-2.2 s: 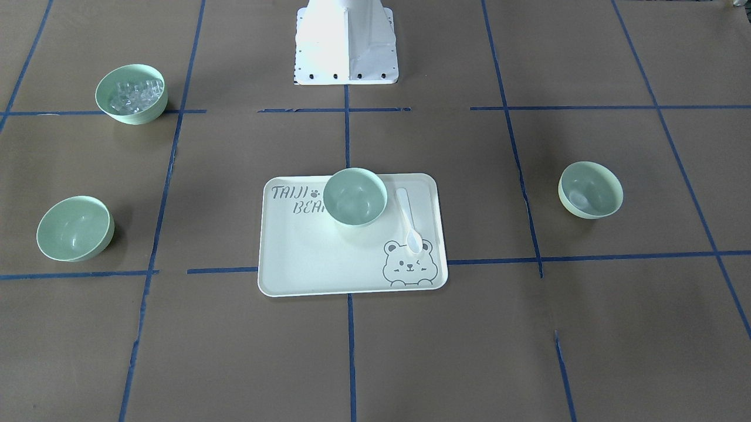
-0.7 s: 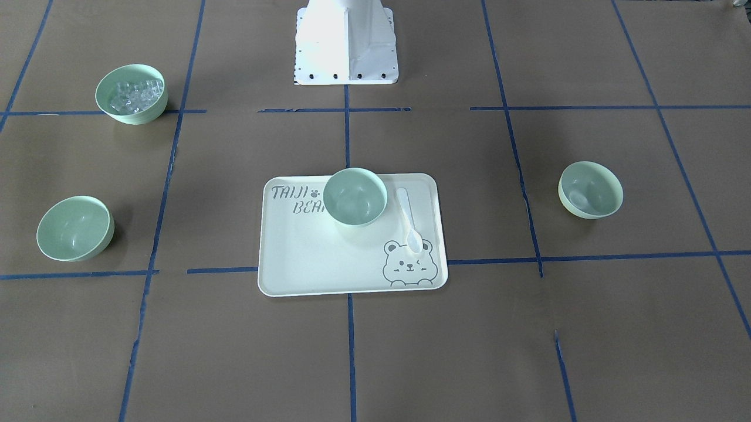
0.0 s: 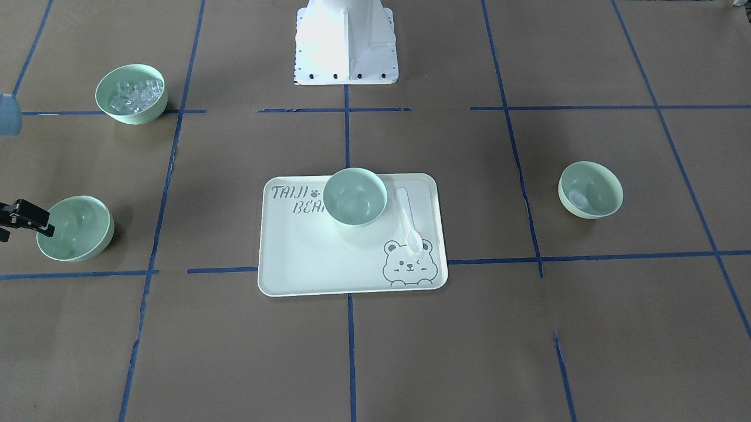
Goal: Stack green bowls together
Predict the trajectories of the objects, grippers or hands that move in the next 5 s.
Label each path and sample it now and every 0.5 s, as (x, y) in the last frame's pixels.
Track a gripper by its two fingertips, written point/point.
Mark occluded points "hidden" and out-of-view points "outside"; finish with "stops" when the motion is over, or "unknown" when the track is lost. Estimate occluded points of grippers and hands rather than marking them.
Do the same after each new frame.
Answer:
empty green bowl: (75, 229) (83, 226) (90, 223) (156, 207) (286, 177) (331, 177) (353, 184) (362, 188) (360, 188) stops
robot's right gripper: (51, 233)/(10, 238) (64, 235)/(30, 239) (60, 238)/(55, 239) (119, 208)/(117, 208) (266, 179)/(264, 179) (323, 174)/(321, 174) (335, 186)/(333, 185) (335, 186)/(334, 186) (334, 186)/(332, 186) (332, 187)/(331, 187) (344, 188)/(321, 185)

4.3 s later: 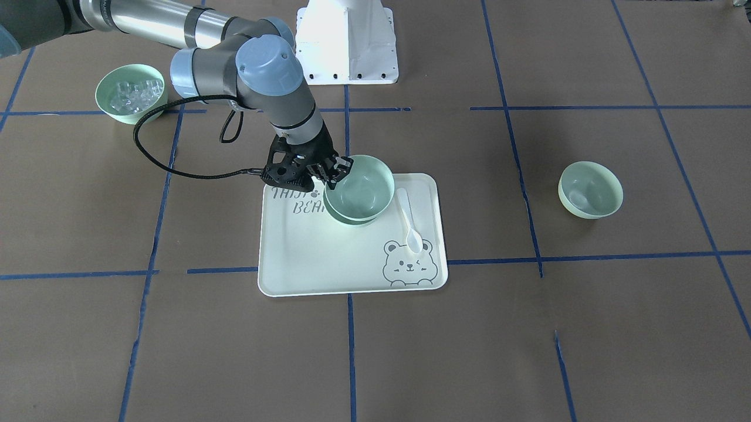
empty green bowl: (590, 190) (590, 190) (590, 190) (590, 190) (590, 190) (589, 190) (588, 190) (578, 190) (533, 190) (435, 187) (354, 186)
robot's left gripper: outside outside outside/(746, 164) (729, 190)/(687, 179) (692, 200)/(650, 192) (653, 202)/(615, 195) (632, 200)/(600, 193) (609, 198)/(607, 198) (559, 194)/(557, 194) (413, 184)/(411, 184) (382, 183)/(380, 183)
robot's right gripper: (333, 187)/(331, 186) (339, 189)/(326, 186) (336, 185)/(297, 180) (242, 183)/(200, 181) (159, 185)/(114, 188) (153, 185)/(108, 189) (152, 186)/(108, 190) (153, 186)/(108, 189) (149, 185)/(104, 189) (140, 188)/(95, 191) (137, 189)/(92, 191)

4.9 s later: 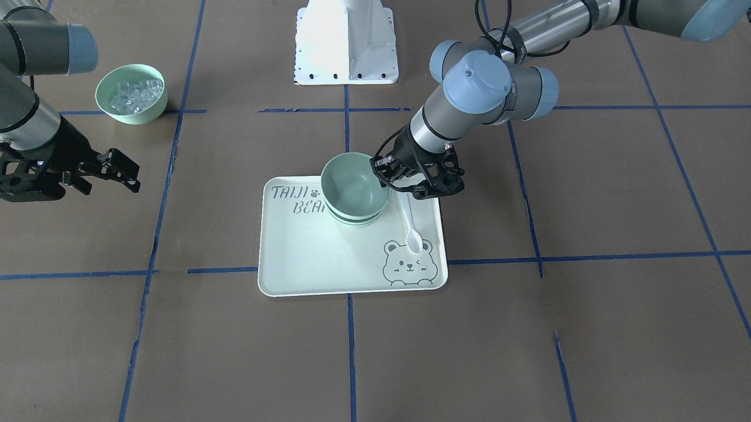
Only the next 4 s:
robot's left gripper: (383, 183)/(381, 183) (381, 183)/(379, 183) (381, 183)/(379, 183) (402, 181)/(373, 183) (501, 180)/(462, 174) (695, 194)/(649, 180) outside outside/(750, 153) outside/(748, 153)
robot's right gripper: (138, 189)/(93, 191) (137, 190)/(92, 192) (137, 190)/(92, 192) (137, 190)/(92, 192) (74, 203)/(26, 206) outside outside stops

